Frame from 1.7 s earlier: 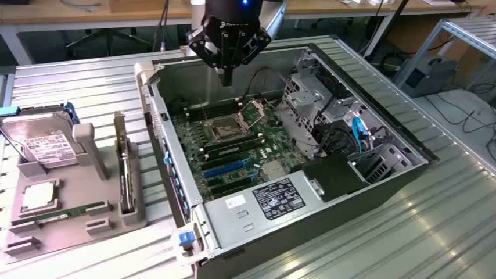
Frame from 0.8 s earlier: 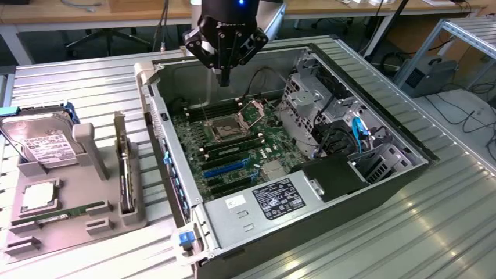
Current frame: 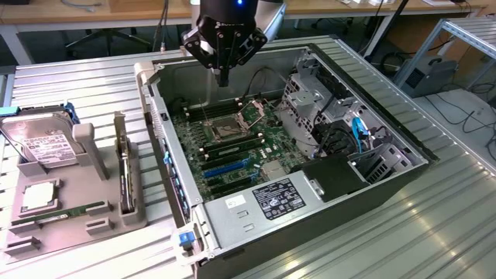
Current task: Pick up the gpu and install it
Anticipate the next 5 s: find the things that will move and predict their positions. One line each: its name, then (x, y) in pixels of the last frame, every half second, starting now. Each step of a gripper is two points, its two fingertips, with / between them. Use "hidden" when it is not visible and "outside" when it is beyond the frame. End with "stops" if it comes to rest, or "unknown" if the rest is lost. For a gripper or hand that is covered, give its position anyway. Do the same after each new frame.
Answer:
gripper: (222, 84)/(222, 84) (221, 84)/(221, 84) (220, 85)/(219, 85) (218, 85)/(218, 85) (217, 85)/(216, 85) (215, 85)/(215, 86) (213, 86)/(213, 86) (212, 86)/(212, 86) (210, 86)/(210, 86) stops

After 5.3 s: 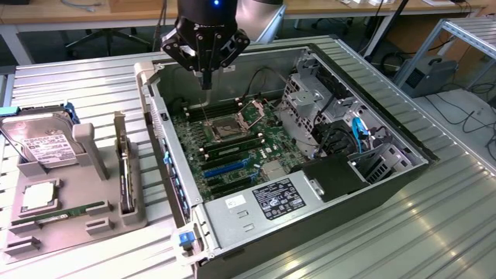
gripper: (206, 87)/(206, 87) (205, 87)/(204, 87) (202, 88)/(202, 88) (199, 88)/(199, 88) (197, 89)/(196, 89) (194, 89)/(194, 89) (192, 89)/(192, 89) (190, 90)/(190, 90) (188, 90)/(187, 90) (185, 91)/(185, 91) (182, 91)/(182, 91)

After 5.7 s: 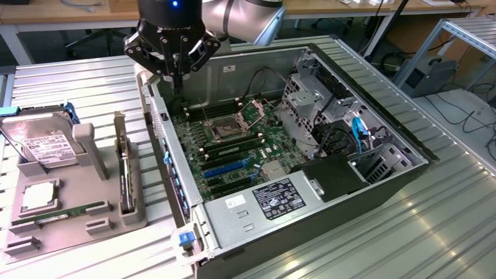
gripper: (179, 92)/(179, 92) (177, 92)/(176, 92) (174, 92)/(173, 93) (171, 93)/(170, 93) (168, 93)/(168, 93) (166, 94)/(165, 94) (162, 94)/(162, 94) (159, 95)/(159, 95) (156, 96)/(156, 96) (153, 96)/(152, 96) (150, 97)/(149, 97)

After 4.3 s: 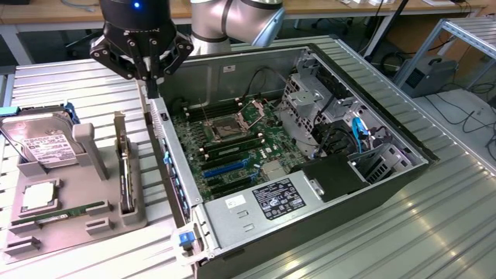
gripper: (154, 96)/(154, 96) (151, 97)/(150, 97) (148, 97)/(147, 97) (145, 98)/(144, 98) (142, 99)/(141, 99) (140, 102)/(140, 102) (138, 105)/(138, 105) (133, 109)/(133, 109) (130, 112)/(129, 112) (128, 115)/(128, 115) (127, 118)/(127, 119)

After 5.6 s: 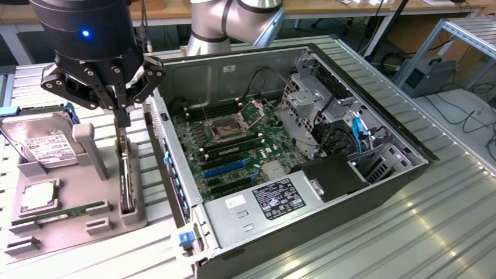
gripper: (126, 124)/(125, 124) (125, 128)/(125, 128) (125, 129)/(124, 129) (125, 129)/(124, 129) (125, 129)/(124, 129) (129, 128)/(121, 129) (137, 126)/(112, 130) (137, 126)/(112, 131) (135, 128)/(109, 132) (133, 130)/(107, 134) (132, 131)/(106, 136)

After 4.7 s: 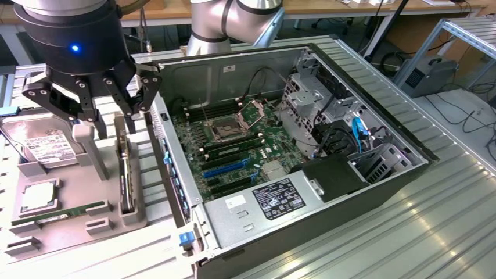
gripper: (132, 130)/(107, 135) (131, 132)/(106, 136) (131, 133)/(105, 137) (130, 134)/(105, 138) (129, 135)/(104, 139) (129, 136)/(104, 141) (128, 137)/(103, 141) (128, 138)/(102, 143) stops

